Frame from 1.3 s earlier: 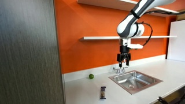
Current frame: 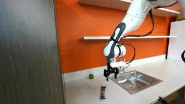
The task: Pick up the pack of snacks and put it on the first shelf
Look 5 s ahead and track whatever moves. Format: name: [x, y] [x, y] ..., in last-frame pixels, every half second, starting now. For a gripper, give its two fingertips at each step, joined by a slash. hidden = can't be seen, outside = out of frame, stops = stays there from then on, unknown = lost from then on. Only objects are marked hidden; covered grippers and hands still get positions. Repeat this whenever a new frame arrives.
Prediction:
gripper: [115, 79]/[108, 81] [114, 79]/[107, 82] [114, 79]/[107, 82] [111, 82]/[103, 84] [106, 87]/[97, 89] [106, 90]/[96, 91] [107, 91]/[97, 91] [108, 92]/[98, 91] [108, 92]/[99, 92] [106, 94]/[101, 94] [105, 94]/[102, 94]

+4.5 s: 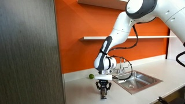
dark wrapped snack bar: [103, 93] [103, 93] [103, 89] [103, 83] [103, 76] [103, 66] [104, 57] [107, 50] [108, 47] [106, 42] [105, 37]
gripper: [106, 94]/[101, 94] [105, 94]/[102, 94] [105, 90]/[101, 90] [104, 84]/[100, 84] [105, 76]/[101, 77] [104, 65]/[100, 66] [104, 55]/[100, 56] [108, 49]/[105, 50] [108, 46]/[105, 47] [107, 40]/[103, 41] [106, 35]/[103, 36]

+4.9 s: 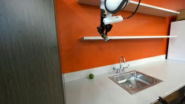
dark wrapped snack bar: [105, 37] [104, 35] [104, 33] [103, 33] [102, 34] [101, 35] stops
gripper: [106, 36]/[103, 37] [105, 32]/[102, 33] [104, 31]/[102, 32] [104, 32]/[102, 33] [103, 34]/[100, 35] [102, 35]/[100, 35] [103, 35]/[99, 36] [103, 35]/[97, 36] [104, 34]/[97, 35] [105, 32]/[98, 34] [106, 33]/[99, 35]

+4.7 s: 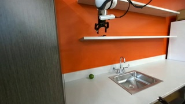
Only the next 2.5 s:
gripper: [105, 32]/[98, 34] [107, 35]/[99, 37] [110, 45]/[102, 47] [114, 60]/[105, 62] [119, 72]/[112, 75] [120, 75]/[113, 79]

